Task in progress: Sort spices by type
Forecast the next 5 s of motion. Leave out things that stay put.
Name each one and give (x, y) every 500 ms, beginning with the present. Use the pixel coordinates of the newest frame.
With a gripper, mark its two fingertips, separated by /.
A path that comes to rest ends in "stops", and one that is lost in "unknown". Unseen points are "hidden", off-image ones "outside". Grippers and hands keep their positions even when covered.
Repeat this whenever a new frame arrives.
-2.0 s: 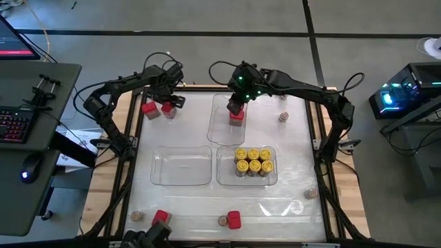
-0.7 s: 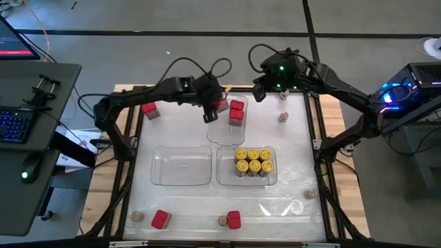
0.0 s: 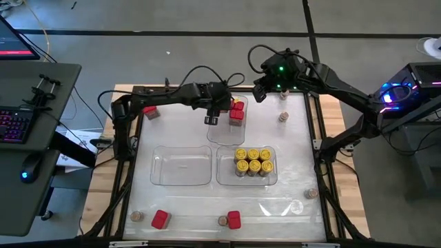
red-lidded spice box: (151, 110) (151, 110) (151, 110) (151, 110) (151, 110) (150, 110) (149, 110) (150, 110) (156, 115) (177, 121) (182, 122)
robot's left gripper: (220, 100)/(219, 109) (221, 102)/(220, 113) (221, 95)/(220, 106) (216, 94)/(217, 105) (162, 105)/(170, 111) (144, 107)/(153, 113) (145, 100)/(152, 108) (145, 103)/(152, 111) (155, 111)/(161, 118) (175, 115)/(181, 123) (183, 104)/(187, 113)
robot's right gripper: (254, 83)/(254, 83) (254, 84)/(254, 84) (253, 86)/(253, 86) (253, 86)/(253, 86) (253, 86)/(253, 86) (249, 87)/(249, 87) (243, 94)/(243, 94) stops

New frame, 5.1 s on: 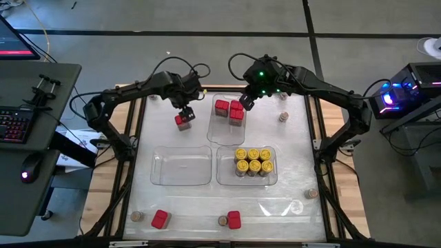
red-lidded spice box: (183, 122) (183, 122) (183, 122) (182, 122) (182, 121) (194, 102) (206, 95) (213, 104) (219, 114) stops
robot's left gripper: (183, 103)/(187, 113) (177, 108)/(183, 118) (178, 107)/(185, 116) (180, 113)/(185, 123) (180, 117)/(185, 125) (185, 101)/(189, 107) (216, 98)/(217, 106) (217, 110)/(217, 118) (218, 111)/(218, 121) (219, 110)/(219, 119) (222, 108)/(222, 119)
robot's right gripper: (241, 92)/(241, 92) (241, 92)/(241, 92) (240, 92)/(240, 92) (240, 92)/(240, 92) (241, 92)/(241, 92) (248, 89)/(248, 89) (253, 86)/(253, 86) stops

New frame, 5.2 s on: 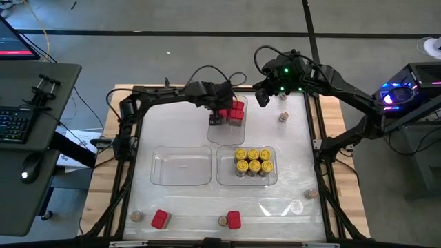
red-lidded spice box: (161, 220) (161, 220) (161, 220) (161, 220) (161, 220) (161, 220) hidden hidden hidden (205, 147) (217, 118)
robot's left gripper: (220, 101)/(220, 114) (216, 109)/(216, 122) (185, 123)/(188, 135) (170, 146)/(176, 151) (160, 149)/(168, 156) (151, 210)/(163, 217) (155, 217)/(167, 224) (155, 217)/(167, 224) (168, 216)/(174, 222) (197, 150)/(201, 156) (210, 117)/(211, 124)
robot's right gripper: (253, 87)/(253, 87) (253, 88)/(253, 88) (253, 87)/(253, 87) (242, 89)/(242, 89) (240, 107)/(240, 107) (242, 118)/(242, 118) (242, 118)/(242, 118) (242, 118)/(242, 118) (244, 120)/(244, 120) (245, 121)/(245, 121) (247, 101)/(247, 101)

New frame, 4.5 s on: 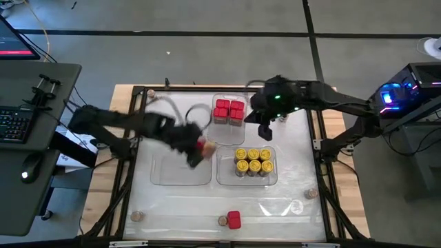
red-lidded spice box: (205, 147) (217, 118) (219, 122) (220, 124) (220, 124) (220, 124) (218, 124) stops
robot's left gripper: (197, 150)/(201, 156) (210, 117)/(211, 124) (216, 120)/(216, 128) (218, 115)/(218, 126) (229, 118)/(228, 123) (237, 125)/(237, 125) (228, 125)/(228, 125) (231, 112)/(231, 112) (202, 104)/(202, 104) (190, 105)/(190, 105) (191, 111)/(191, 111)
robot's right gripper: (245, 121)/(245, 121) (247, 101)/(247, 101) (246, 99)/(246, 99) (246, 99)/(246, 99) (248, 101)/(248, 101) (248, 101)/(248, 101) (248, 101)/(248, 101) (251, 98)/(251, 98) (241, 130)/(242, 127) (243, 190)/(252, 180) (226, 220)/(241, 220)

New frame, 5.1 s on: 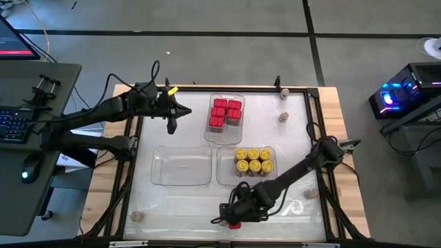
red-lidded spice box: (234, 220) (234, 220) (234, 220) (234, 219) hidden hidden (234, 115) (237, 125) stops
robot's left gripper: (191, 111)/(191, 111) (191, 111)/(191, 111) (191, 111)/(191, 111) (191, 110)/(191, 110) (186, 87)/(186, 87) (190, 101)/(190, 101) (186, 89)/(186, 89) (185, 79)/(185, 79) (185, 81)/(185, 81) (185, 86)/(185, 86) (175, 104)/(175, 104)
robot's right gripper: (229, 219)/(244, 220) (229, 219)/(244, 220) (227, 222)/(241, 222) (229, 222)/(238, 222) (227, 217)/(238, 215) (221, 143)/(230, 139) (238, 121)/(240, 113) (241, 130)/(242, 123) (242, 131)/(243, 119) (243, 129)/(244, 117) (244, 114)/(245, 114)

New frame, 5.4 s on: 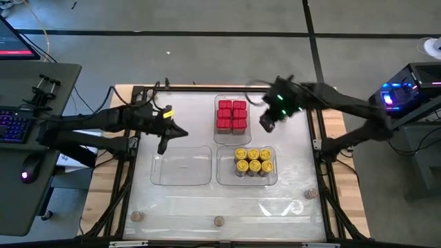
robot's left gripper: (188, 134)/(188, 134) (198, 127)/(198, 127) (199, 126)/(199, 126) (201, 122)/(201, 122) (201, 122)/(201, 122) (201, 122)/(201, 122) (199, 121)/(199, 121) (186, 120)/(186, 120) (174, 139)/(174, 139) stops
robot's right gripper: (260, 118)/(260, 118) (268, 161)/(268, 161) (301, 187)/(308, 179) (309, 197)/(319, 187) (308, 197)/(320, 189) (310, 198)/(318, 193) (308, 202)/(312, 198) (270, 184)/(274, 181) (215, 164)/(215, 164) (224, 159)/(225, 158) (227, 169)/(227, 157)

